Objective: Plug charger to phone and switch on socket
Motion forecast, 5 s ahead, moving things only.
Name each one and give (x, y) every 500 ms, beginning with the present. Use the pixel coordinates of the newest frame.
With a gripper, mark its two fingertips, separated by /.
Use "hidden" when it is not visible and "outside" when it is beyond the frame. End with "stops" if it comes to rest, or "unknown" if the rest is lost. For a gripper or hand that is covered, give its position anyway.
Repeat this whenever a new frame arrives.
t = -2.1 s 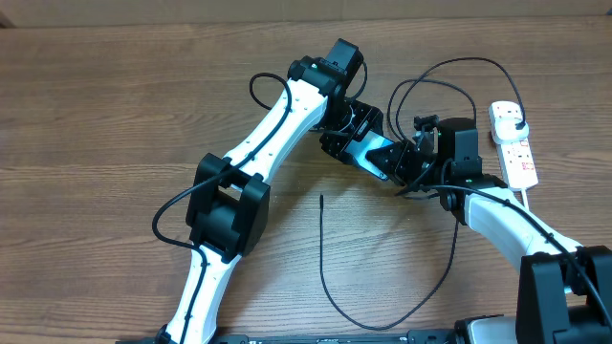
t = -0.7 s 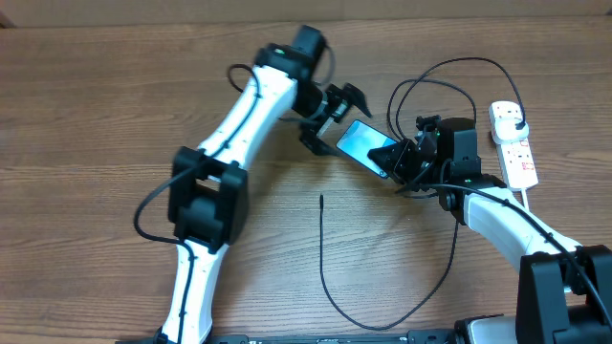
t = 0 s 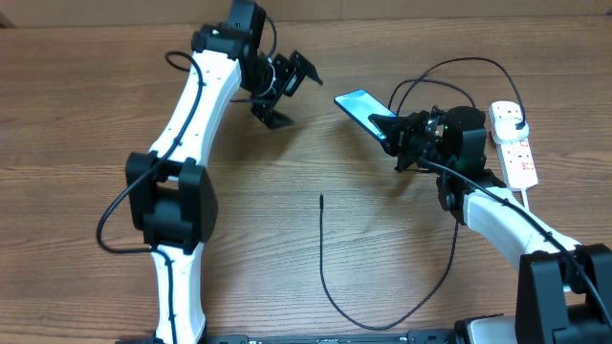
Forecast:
Galaxy smartphone: (365, 115) (344, 107) (329, 102) (332, 100) (337, 97) (339, 96) (340, 95) (341, 95) (341, 97) (344, 93) (348, 88)
robot's left gripper: (294, 119)/(320, 80) (290, 95)/(316, 53) (304, 100)/(330, 58) (310, 104)/(339, 63) (311, 104)/(340, 63) (312, 102)/(338, 66) (315, 104)/(342, 67) (317, 99)/(344, 59) (313, 94)/(337, 58) (322, 84)/(347, 50) (325, 85)/(350, 51)
robot's right gripper: (370, 121)/(370, 121) (351, 113)/(351, 113) (335, 110)/(335, 110) (336, 106)/(336, 107) (340, 102)/(340, 102) (341, 101)/(341, 101) (342, 101)/(342, 101) (345, 97)/(345, 98) (344, 104)/(344, 104) (345, 104)/(345, 104) (350, 94)/(350, 94)

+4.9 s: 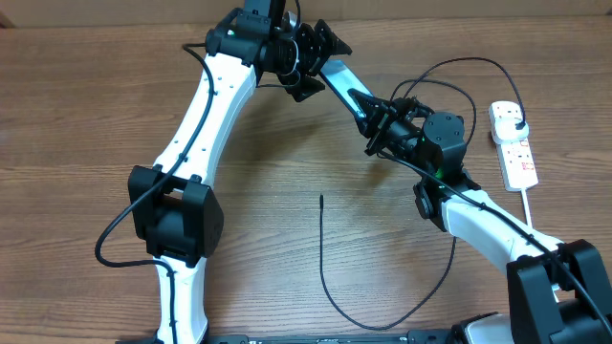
robot's left gripper: (324, 84)/(349, 50) (335, 81)/(359, 46) (336, 83)/(358, 50) (340, 82)/(362, 51) (341, 83)/(361, 55) (345, 76)/(357, 59) (349, 72)/(356, 61) (351, 71)/(356, 64) (353, 68)/(355, 64) stops
robot's right gripper: (349, 96)/(349, 96) (354, 90)/(354, 90) (355, 89)/(355, 89) (355, 89)/(355, 89) (355, 89)/(355, 89) (355, 89)/(355, 89) (355, 89)/(355, 89) (354, 90)/(354, 90) (354, 90)/(354, 90) (355, 89)/(353, 91) (357, 84)/(352, 93)

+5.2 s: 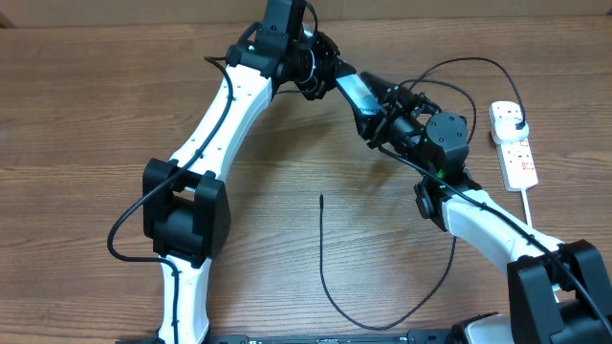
Galaxy smartphone: (357, 92) (354, 92) (280, 81) (251, 78) (250, 79) (250, 80) (252, 81) (251, 81) (251, 81) (251, 81) (244, 78)
robot's left gripper: (352, 72)/(353, 72) (343, 68)/(343, 68) (269, 49)/(269, 49) (263, 51)/(263, 51) (262, 53)/(262, 52) (263, 54)/(263, 54) (264, 55)/(264, 54) (264, 55)/(264, 54) (264, 55)/(264, 54) (264, 55)/(264, 54) (254, 51)/(254, 51)
robot's right gripper: (363, 75)/(349, 98) (364, 70)/(342, 111) (354, 87)/(348, 119) (332, 111)/(349, 136) (315, 182)/(358, 183) (319, 204)/(361, 202) (315, 210)/(353, 206) (317, 213)/(346, 209) (332, 212)/(333, 211) (331, 211)/(331, 211) (315, 189)/(315, 189)

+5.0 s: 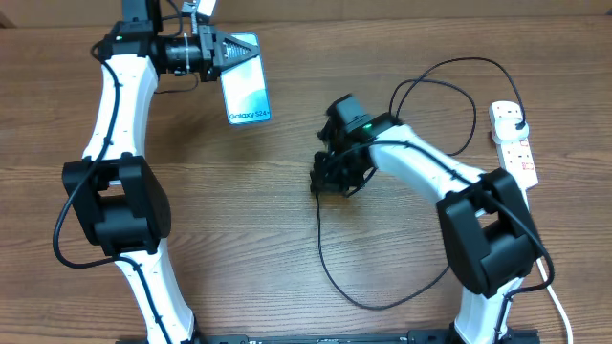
Galaxy smartphone: (244, 78) (237, 59) (234, 39) (246, 31) (257, 30) stops
black charger cable: (415, 176) (404, 163) (394, 152) (391, 147) (389, 144) stops
robot's left gripper: (254, 51)/(254, 51) (246, 35)/(246, 34) outside outside outside stops
robot's right gripper: (315, 189)/(315, 189) (290, 145)/(290, 145) (280, 123)/(280, 123) (277, 107)/(277, 107) (276, 100)/(276, 100) stops

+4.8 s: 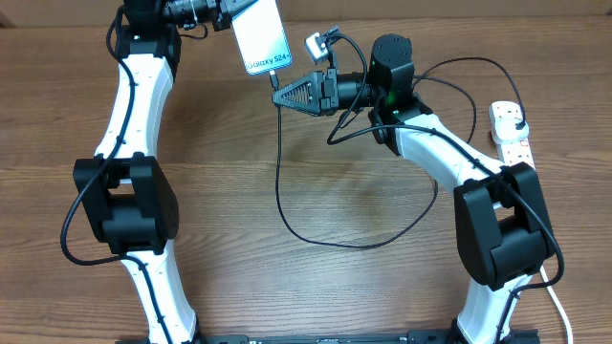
Galaxy smartphone: (258, 31) (258, 31) (259, 31) (259, 32) (262, 33) (267, 34) (269, 36) (262, 39) stops
robot's left gripper: outside outside outside outside outside outside outside (271, 1)/(271, 1) stops

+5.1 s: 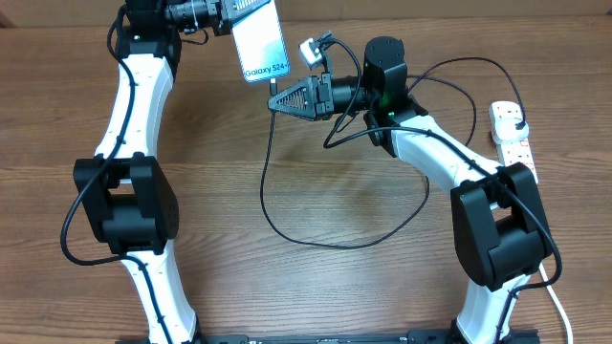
robot's left gripper: outside outside outside (273, 4)/(273, 3) (277, 6)/(277, 6) (280, 9)/(280, 9) (280, 9)/(280, 9) (280, 9)/(280, 9) (280, 10)/(280, 10) (276, 10)/(276, 10) (272, 4)/(272, 4)
robot's right gripper: (271, 104)/(271, 104) (269, 106)/(269, 106) (269, 106)/(269, 106) (267, 110)/(267, 110) (268, 112)/(268, 112) (267, 115)/(267, 115) (267, 115)/(267, 115) (266, 114)/(266, 114) (266, 107)/(266, 107) (266, 107)/(266, 107) (267, 115)/(267, 115)

